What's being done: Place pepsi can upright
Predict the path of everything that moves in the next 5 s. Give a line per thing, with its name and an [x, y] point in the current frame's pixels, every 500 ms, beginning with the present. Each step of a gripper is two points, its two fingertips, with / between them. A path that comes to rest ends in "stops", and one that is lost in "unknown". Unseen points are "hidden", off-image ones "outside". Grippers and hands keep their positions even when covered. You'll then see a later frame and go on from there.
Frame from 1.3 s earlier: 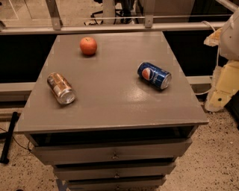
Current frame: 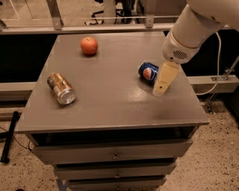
blue pepsi can: [154, 75] [154, 75] [154, 75] [154, 75] [154, 75] [154, 75] [154, 75] [154, 71] [152, 62] [149, 54] [145, 48]
robot gripper: [157, 94]/[165, 56] [152, 86]/[162, 53] [146, 83]/[159, 52] [139, 82]/[153, 54] [135, 83]/[150, 56] [135, 86]/[150, 59] [139, 82]/[148, 68] [139, 76]/[148, 63] [138, 67]/[146, 53] [134, 56]/[141, 42] [132, 49]/[137, 33]

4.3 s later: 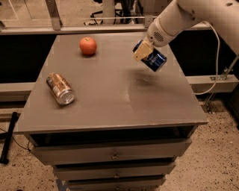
blue pepsi can: [150, 56] [146, 50] [146, 50] [147, 52] [148, 57] [149, 61] [149, 65] [150, 68] [151, 69] stops
robot gripper: [135, 59]/[142, 44] [133, 51]/[139, 36] [134, 50]/[139, 34] [136, 51]/[142, 35] [139, 55]/[144, 39] [142, 60]/[144, 44] [142, 64]/[144, 47] [142, 68]/[144, 50] [148, 78]/[146, 48] [153, 87]/[149, 46] [161, 85]/[156, 44]

